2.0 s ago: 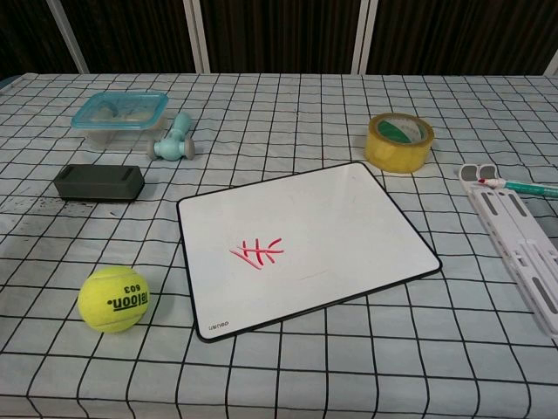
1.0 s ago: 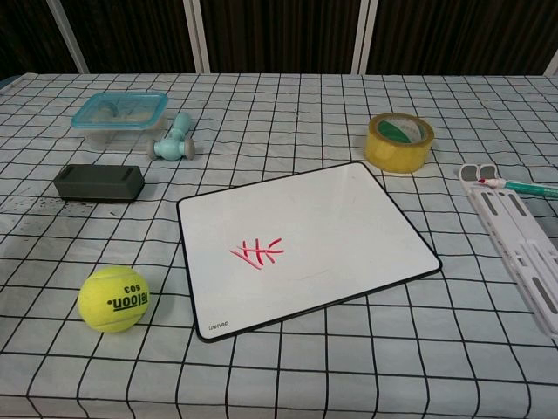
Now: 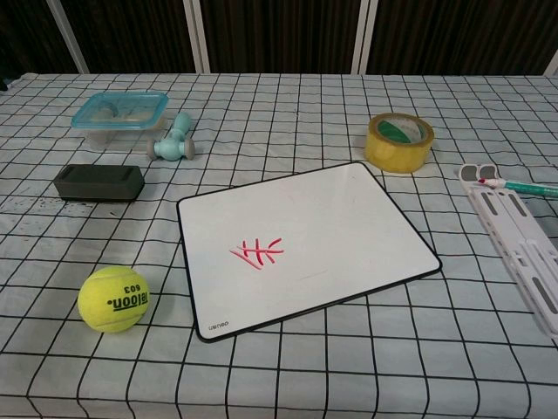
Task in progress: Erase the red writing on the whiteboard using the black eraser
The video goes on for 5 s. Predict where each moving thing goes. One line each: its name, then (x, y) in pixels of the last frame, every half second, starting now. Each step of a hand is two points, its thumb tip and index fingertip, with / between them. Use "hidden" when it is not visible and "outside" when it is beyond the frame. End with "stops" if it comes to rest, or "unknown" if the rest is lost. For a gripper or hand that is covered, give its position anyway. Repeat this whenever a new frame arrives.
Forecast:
black eraser: (99, 182) (99, 182) (100, 182) (100, 182) (101, 182) (100, 181) (98, 181) (106, 177) (148, 169) (233, 193) (272, 214)
left robot hand: outside (36, 175)/(71, 107) (67, 185)/(96, 136) (81, 186)/(102, 152) (88, 190)/(104, 163) (90, 193)/(104, 166) (87, 194)/(101, 166) (95, 189)/(107, 161) (133, 183)/(148, 152) (216, 207)/(233, 172) (256, 228)/(270, 191)

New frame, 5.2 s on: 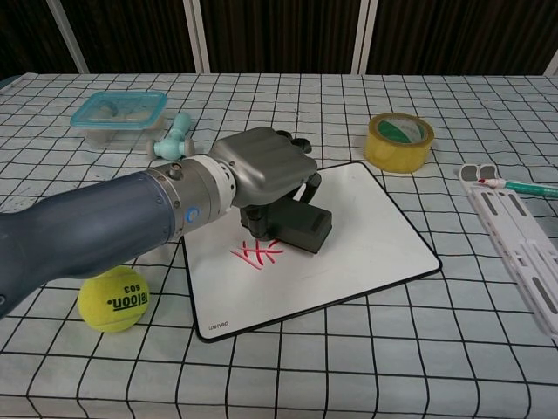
black eraser: (287, 223) (271, 229) (256, 242) (250, 252) (272, 238) (272, 213) (193, 158) (96, 140) (71, 165) (77, 185) (77, 190)
left robot hand: (272, 236)/(285, 199) (254, 241)/(269, 204) (233, 254)/(255, 216) (222, 262)/(249, 225) (249, 248)/(271, 213) (254, 224)/(271, 189) (176, 174)/(194, 133) (80, 158)/(99, 118) (55, 181)/(73, 145) (58, 206)/(88, 162) (42, 204)/(92, 136)

